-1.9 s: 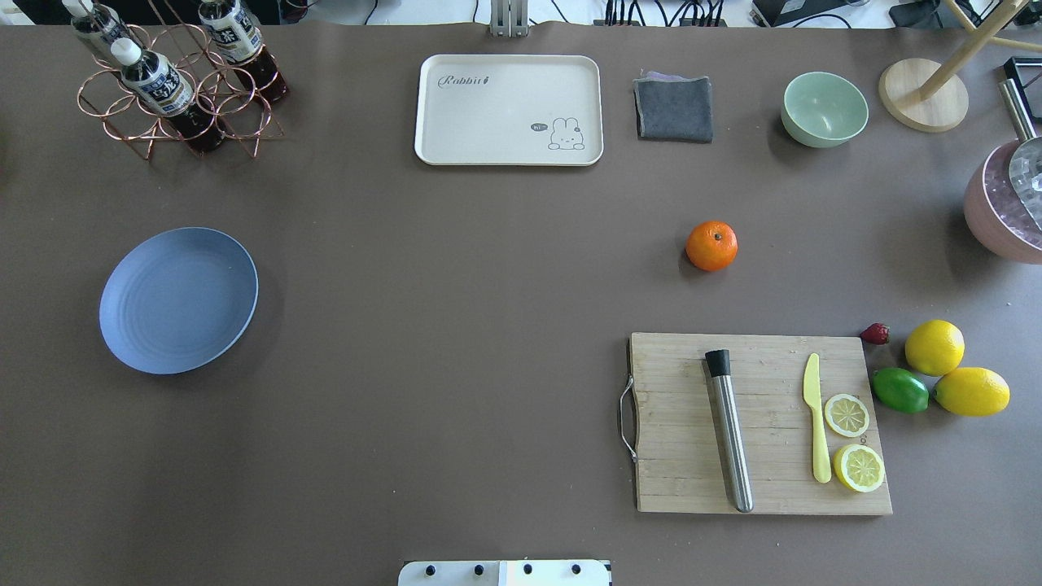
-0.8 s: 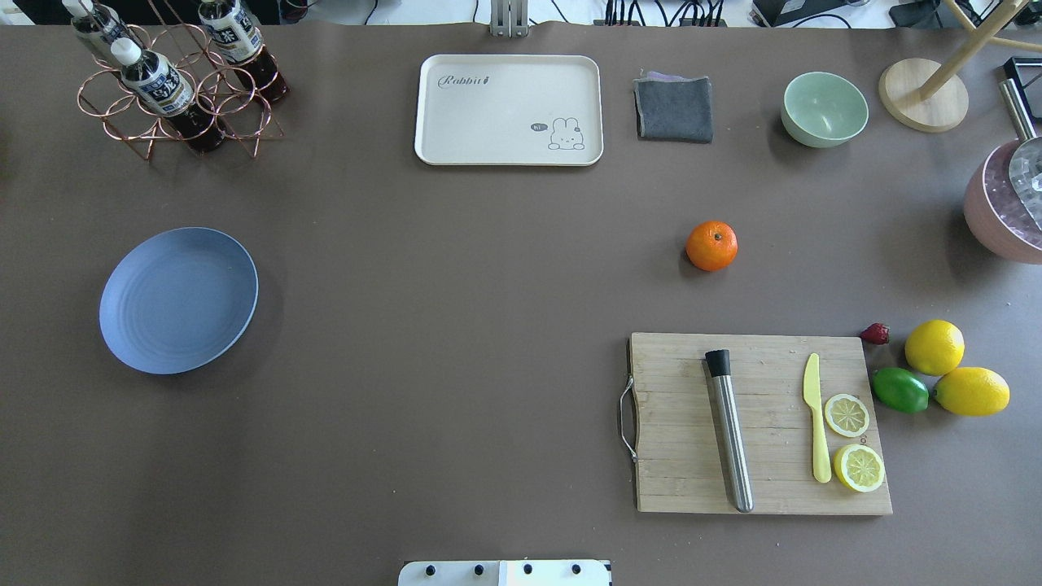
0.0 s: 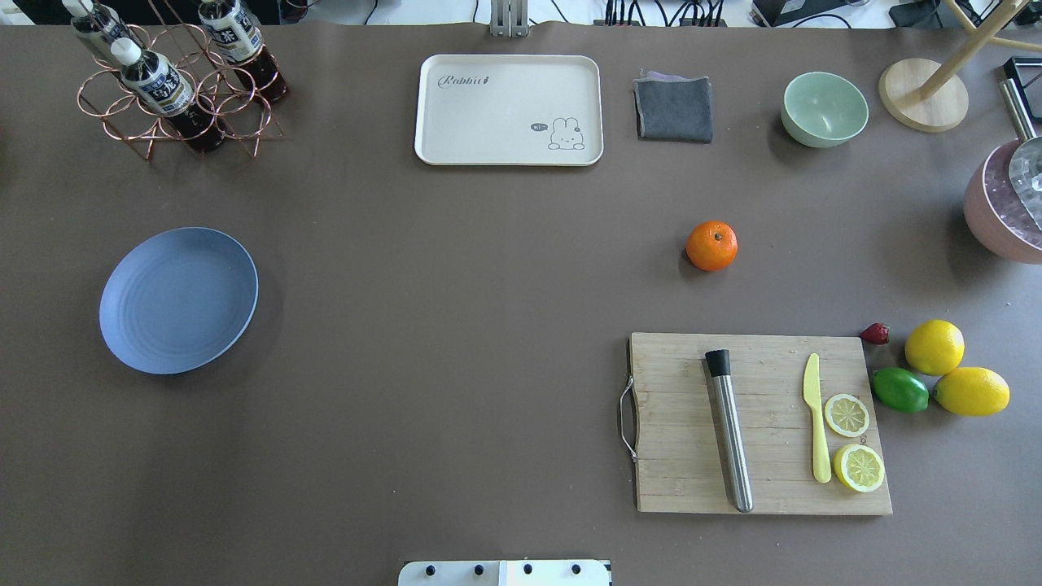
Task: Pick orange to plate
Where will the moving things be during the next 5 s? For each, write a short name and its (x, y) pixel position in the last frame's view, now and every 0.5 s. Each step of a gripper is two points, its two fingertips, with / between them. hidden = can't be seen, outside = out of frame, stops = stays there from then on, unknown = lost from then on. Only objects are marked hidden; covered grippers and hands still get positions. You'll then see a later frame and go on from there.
robot's left gripper: outside outside outside outside outside outside outside outside outside outside/(26, 229) (62, 241)/(108, 240)
robot's right gripper: outside outside outside outside outside outside outside outside (999, 173)/outside (865, 191)/(925, 203) (798, 214)/(859, 225)

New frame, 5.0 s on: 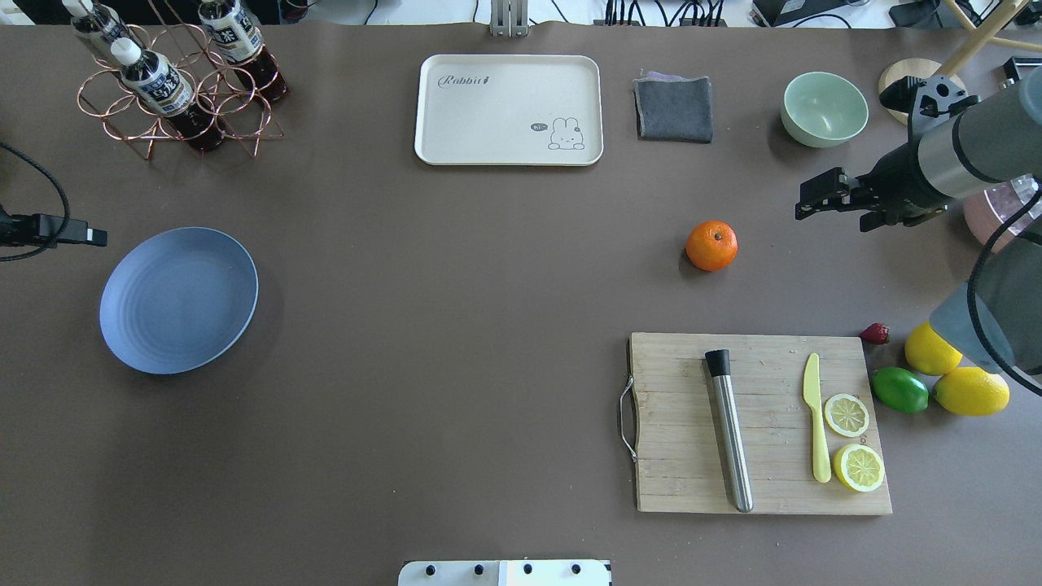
blue plate: (179, 300) (179, 300) (179, 300) (179, 299) (200, 281) (227, 254) (257, 226) (317, 219) (370, 240) (422, 263) (457, 286)
robot's left gripper: (65, 242)/(112, 241) (108, 259)/(153, 261) (117, 267)/(146, 269) (122, 269)/(142, 271) (155, 273)/(157, 273) (166, 252)/(168, 251) (186, 226)/(188, 226) (246, 223)/(247, 222) (297, 236)/(298, 236) (346, 271)/(348, 270) (385, 289)/(387, 288)
robot's right gripper: (797, 214)/(857, 225) (774, 213)/(834, 226) (763, 214)/(823, 229) (756, 218)/(816, 234) (758, 218)/(818, 234) (759, 216)/(819, 232) (749, 212)/(809, 226) (690, 220)/(748, 227) (687, 231)/(744, 231) (684, 245)/(740, 244) (682, 250)/(735, 248)

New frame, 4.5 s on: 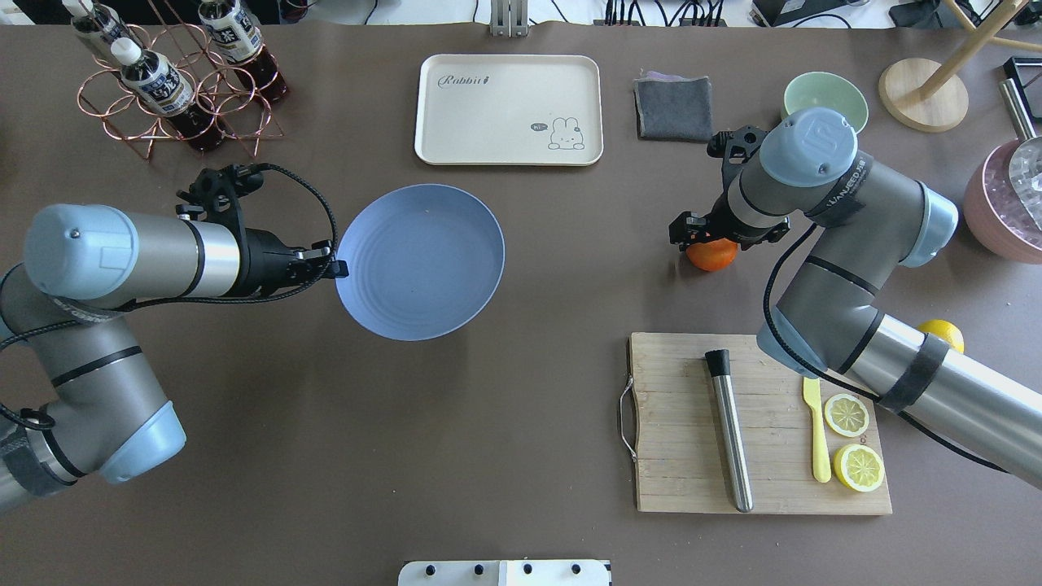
blue plate: (420, 262) (455, 285) (491, 307) (507, 333) (508, 345) stops
orange: (711, 246) (711, 240) (711, 234) (710, 226) (699, 219) (633, 245) (581, 301) (544, 345) (527, 361) stops
robot's left gripper: (344, 269)/(346, 269) (384, 289)/(386, 288) (416, 314)/(418, 313) (429, 339)/(432, 339) (427, 348)/(434, 347) (393, 331)/(448, 322) (362, 292)/(422, 294) (309, 243)/(371, 248) (258, 237)/(319, 244) (206, 233)/(267, 243) (85, 231)/(147, 249)
robot's right gripper: (684, 244)/(741, 244) (682, 250)/(736, 248) (687, 245)/(733, 244) (685, 228)/(732, 228) (672, 222)/(720, 222) (609, 238)/(659, 240) (553, 301)/(604, 303) (518, 344)/(570, 346) (497, 346)/(559, 349) (480, 329)/(544, 335) (529, 277)/(598, 285)

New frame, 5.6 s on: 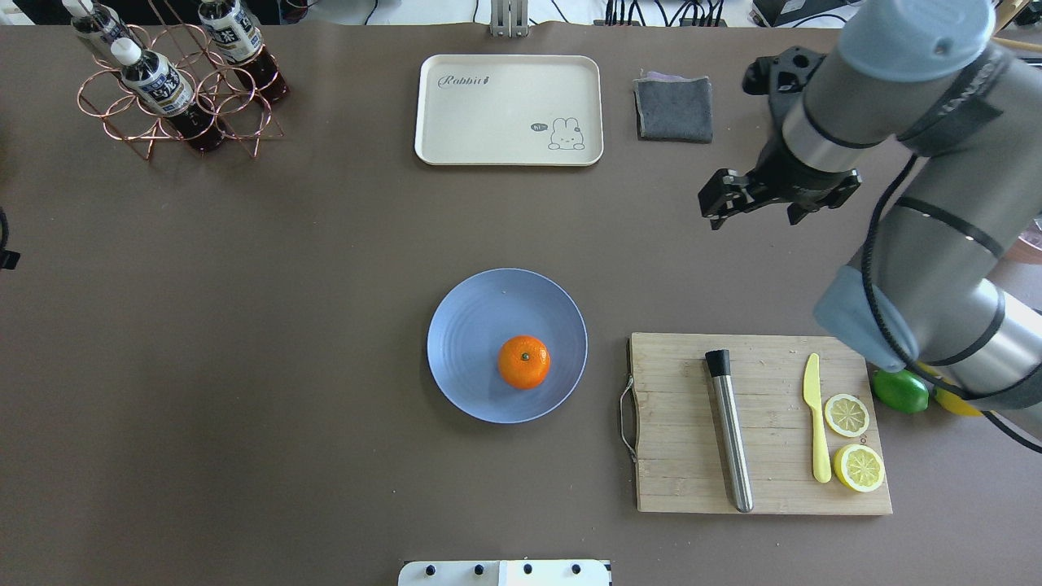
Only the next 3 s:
robot's left gripper: outside/(5, 259) outside outside outside outside stops
robot's right gripper: (723, 222)/(795, 217) (960, 208)/(1031, 191) outside outside outside stops

